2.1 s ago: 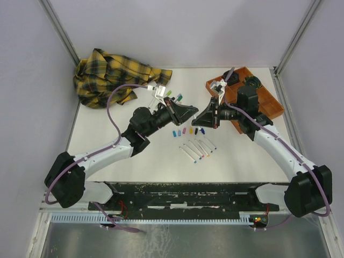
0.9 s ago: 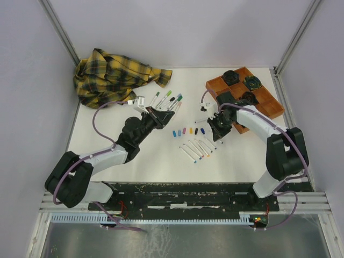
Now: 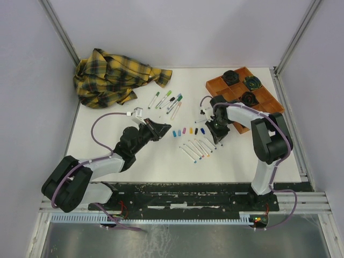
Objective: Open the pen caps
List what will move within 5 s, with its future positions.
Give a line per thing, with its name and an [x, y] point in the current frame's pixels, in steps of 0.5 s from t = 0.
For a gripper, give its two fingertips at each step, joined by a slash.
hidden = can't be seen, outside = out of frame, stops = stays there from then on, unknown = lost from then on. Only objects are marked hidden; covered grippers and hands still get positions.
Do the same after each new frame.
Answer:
robot's left gripper: [169, 125]/[170, 125] [172, 127]/[172, 127] [184, 130]/[184, 130] [201, 130]/[201, 130] [207, 129]/[208, 129] [208, 127]/[209, 127] [206, 129]/[209, 129] [206, 130]/[209, 129] [205, 122]/[208, 122] [196, 111]/[203, 115] [200, 117]/[203, 121]
robot's right gripper: [216, 143]/[217, 142] [215, 143]/[217, 141] [216, 138]/[219, 136] [231, 122]/[234, 121] [237, 119]/[241, 117] [238, 119]/[241, 118] [237, 119]/[241, 118] [237, 119]/[241, 118] [236, 119]/[240, 118] stops

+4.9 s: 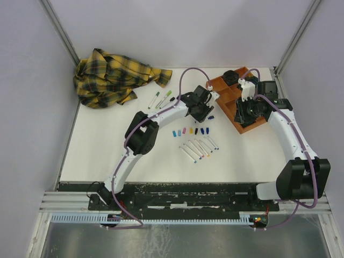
white pen with blue end: [203, 120] [201, 118] [197, 112] [186, 112] [178, 130] [177, 133] [182, 133] [186, 131] [190, 129] [193, 129] [194, 130]
blue pen cap with eraser: [211, 117] hidden hidden [189, 104] [178, 120] [175, 122] [179, 122] [184, 120] [188, 118] [190, 118] [191, 120]
robot's left gripper: [199, 117]/[203, 121] [201, 118]/[201, 119] [194, 112]/[194, 112] [183, 115]/[183, 115] [176, 133]/[177, 133] [177, 133]/[177, 134] [183, 134]/[183, 134] [189, 131]/[189, 131] [191, 130]/[191, 130] [193, 130]/[194, 130] [185, 121]/[190, 125]
robot's right gripper: [235, 120]/[238, 119] [235, 120]/[238, 119] [231, 121]/[234, 120] [226, 121]/[229, 119] [218, 123]/[221, 118] [203, 132]/[205, 125] [202, 132]/[204, 126] [196, 134]/[197, 129] [192, 140]/[192, 136] [191, 138]/[191, 138] [194, 140]/[194, 140]

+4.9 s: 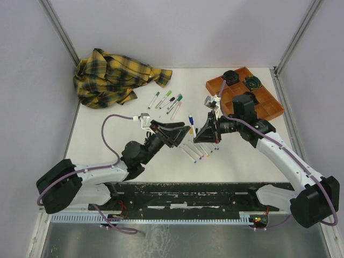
blue pen cap with eraser: [191, 120] [192, 122] [193, 124] [188, 121] [188, 122] [188, 124] [189, 127] [190, 128] hidden [156, 77] [157, 96]
robot's left gripper: [185, 123]/[190, 127] [194, 130]/[197, 133] [199, 132]/[199, 133] [196, 129]/[196, 129] [195, 127]/[196, 127] [187, 123]/[189, 127] [189, 121]/[190, 123] [192, 122]/[193, 123] [191, 120]/[192, 120] [154, 68]/[155, 68] [160, 103]/[160, 103]
robot's right gripper: [194, 139]/[194, 139] [196, 143]/[196, 143] [197, 143]/[197, 143] [192, 141]/[193, 138] [191, 137]/[191, 137] [193, 142]/[193, 142] [193, 143]/[193, 143] [194, 143]/[194, 143] [193, 142]/[193, 142] [195, 140]/[195, 140] [217, 136]/[217, 136]

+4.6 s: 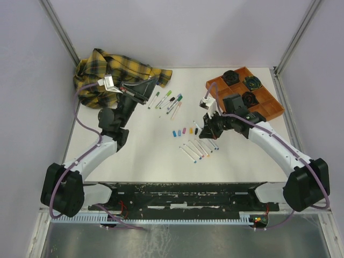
white pen with blue end: [200, 130] hidden hidden [219, 140] [218, 142] stops
blue pen cap with eraser: [157, 79] [157, 103] [157, 123] [158, 125] [159, 125] [161, 127] hidden hidden hidden hidden hidden
robot's left gripper: [156, 77]/[157, 77] [158, 110]/[159, 109] [157, 119]/[158, 118] [159, 121]/[159, 121] [159, 121]/[160, 121] [163, 124]/[164, 123] [188, 128]/[188, 128] [209, 128]/[211, 128] [214, 127]/[215, 127] [211, 128]/[214, 129] [213, 125]/[216, 126]
robot's right gripper: [201, 135]/[201, 135] [222, 138]/[222, 138] [223, 143]/[223, 143] [222, 146]/[223, 146] [221, 147]/[223, 146] [220, 146]/[223, 145] [224, 135]/[227, 134] [237, 117]/[248, 116] stops

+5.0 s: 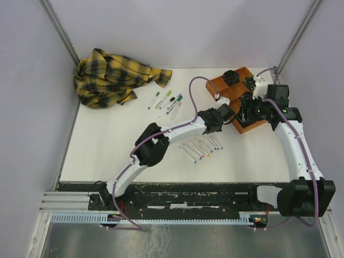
white and peach marker: [176, 111] [176, 111] [176, 111] [176, 111] [176, 111] [176, 111] [176, 111] [176, 111] [176, 109] [183, 110] [192, 119]
peach marker cap: [180, 104] hidden hidden hidden hidden hidden hidden hidden hidden [186, 102] [194, 108]
robot's left gripper: [213, 125]/[216, 126] [203, 117]/[209, 120] [174, 110]/[183, 112] [171, 109]/[177, 110] [172, 112]/[176, 113] [172, 112]/[176, 113] [173, 113]/[175, 113] [174, 113]/[175, 114] [176, 113]/[176, 113] [179, 109]/[179, 109] [191, 123]/[191, 123]
robot's right gripper: [238, 115]/[249, 114] [235, 115]/[246, 113] [229, 118]/[239, 115] [226, 122]/[235, 118] [226, 122]/[235, 118] [225, 122]/[234, 118] [225, 122]/[234, 118] [225, 122]/[234, 118] [224, 122]/[233, 119] [219, 122]/[225, 119] [213, 117]/[217, 115]

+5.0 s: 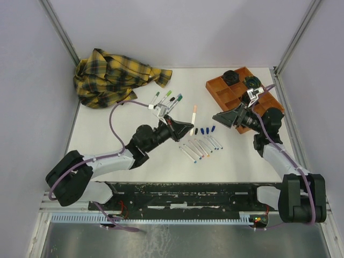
white and peach marker: [193, 120] [197, 122] [200, 125] [203, 127] [202, 128] [202, 132] [203, 138] [203, 140] [201, 139] [199, 137] [197, 135]
peach marker cap: [195, 109] [198, 110] [200, 112] [202, 114] [199, 116] [198, 120] [197, 126] hidden hidden hidden hidden
robot's left gripper: [192, 124]/[192, 124] [196, 125]/[196, 125] [202, 131]/[202, 131] [204, 130]/[204, 130] [202, 130]/[205, 133] [194, 128]/[200, 134] [197, 127]/[200, 129] [202, 128]/[202, 128] [199, 125]/[199, 126] [193, 118]/[193, 119] [158, 83]/[158, 83]
robot's right gripper: [213, 117]/[216, 114] [203, 123]/[204, 117] [201, 125]/[201, 120] [198, 125]/[198, 123] [197, 125]/[197, 125] [197, 130]/[197, 130] [197, 136]/[197, 136] [197, 138]/[197, 138] [196, 140]/[196, 139] [193, 137]/[193, 137] [192, 140]/[192, 140]

